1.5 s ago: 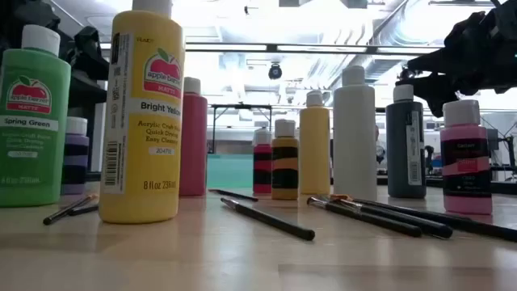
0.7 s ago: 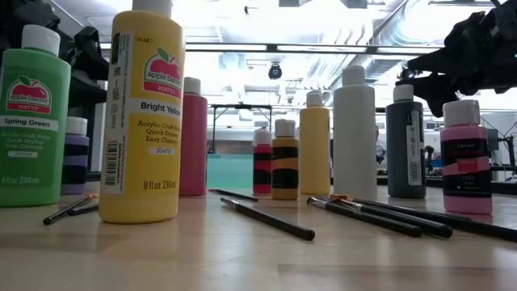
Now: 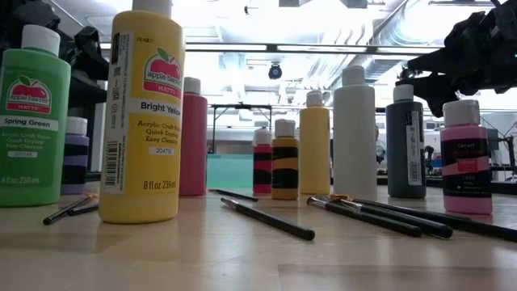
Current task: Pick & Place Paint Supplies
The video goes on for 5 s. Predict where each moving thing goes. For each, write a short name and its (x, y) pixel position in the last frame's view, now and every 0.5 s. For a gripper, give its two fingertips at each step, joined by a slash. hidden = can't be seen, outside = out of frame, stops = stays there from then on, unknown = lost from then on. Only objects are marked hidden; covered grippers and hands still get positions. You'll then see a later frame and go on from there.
robot's left gripper: (128, 75)/(115, 91) (127, 74)/(113, 92) (127, 74)/(115, 92) (130, 65)/(118, 77) (133, 60)/(126, 58) (125, 66)/(119, 58) (79, 94)/(74, 81) (74, 118)/(69, 111) (81, 125)/(75, 121) (76, 126)/(71, 124) (117, 75)/(114, 72)

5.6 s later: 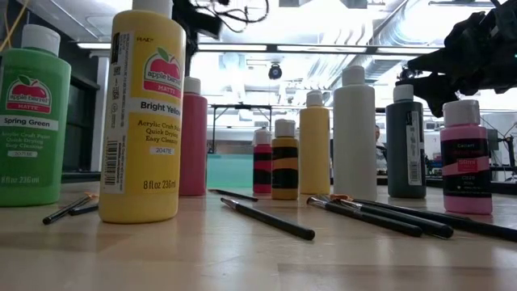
robot's left gripper: (189, 86)/(186, 86) (205, 122)/(204, 123) (208, 140)/(208, 141) (206, 148)/(207, 149) (204, 148)/(206, 151) (208, 136)/(209, 139) (197, 101)/(189, 99) (166, 110)/(145, 107) (165, 128)/(140, 123) (162, 139)/(143, 133) (161, 145)/(144, 139)

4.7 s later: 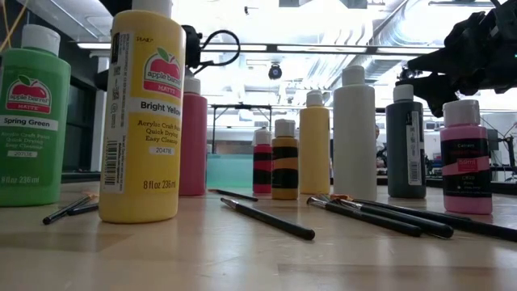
robot's left gripper: (161, 143)/(144, 137) (166, 139)/(150, 136) (158, 139)/(142, 136) (161, 136)/(146, 133) (158, 137)/(143, 134) (155, 136)/(147, 134) (172, 109)/(167, 108) (192, 103)/(190, 105) (199, 133)/(200, 135) (201, 144)/(203, 145) (203, 143)/(205, 145)

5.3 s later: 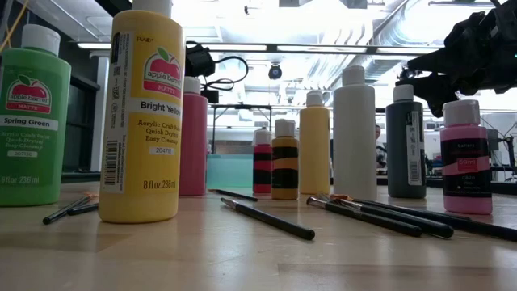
small pink paint bottle with black label: hidden hidden hidden hidden hidden hidden hidden hidden (200, 160) (200, 151) (200, 142)
robot's left gripper: (202, 144)/(203, 146) (200, 145)/(201, 146) (199, 144)/(201, 147) (202, 134)/(203, 138) (207, 112)/(197, 113) (201, 125)/(186, 128) (203, 137)/(189, 138) (205, 137)/(192, 137) (203, 141)/(195, 141) (200, 139)/(195, 139) (200, 118)/(198, 118)

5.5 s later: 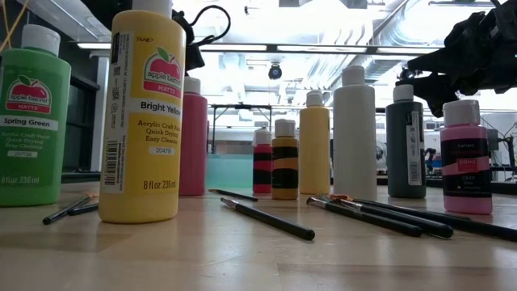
small pink paint bottle with black label: (200, 133) (204, 126) (203, 149) hidden hidden hidden hidden hidden hidden hidden hidden
robot's left gripper: (202, 115)/(200, 114) (208, 105)/(208, 104) (201, 138)/(202, 138) (198, 142)/(200, 142) (198, 148)/(200, 148) (197, 148)/(199, 149) (191, 142)/(193, 145) (204, 108)/(203, 111) (227, 90)/(221, 91) (240, 87)/(232, 85) (263, 108)/(247, 107)

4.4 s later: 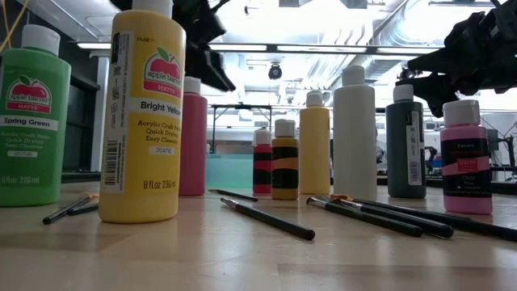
small red paint bottle with black label: (263, 162) (263, 162) (263, 162) (263, 162) (263, 162) (259, 156) (231, 124) (209, 129) hidden hidden hidden
robot's left gripper: (236, 86)/(229, 85) (261, 102)/(248, 101) (268, 127)/(252, 127) (272, 136)/(256, 136) (271, 138)/(258, 138) (263, 132)/(256, 132) (231, 102)/(228, 100) (210, 122)/(209, 122) (198, 142)/(198, 142) (195, 145)/(194, 146) (192, 145)/(191, 146)

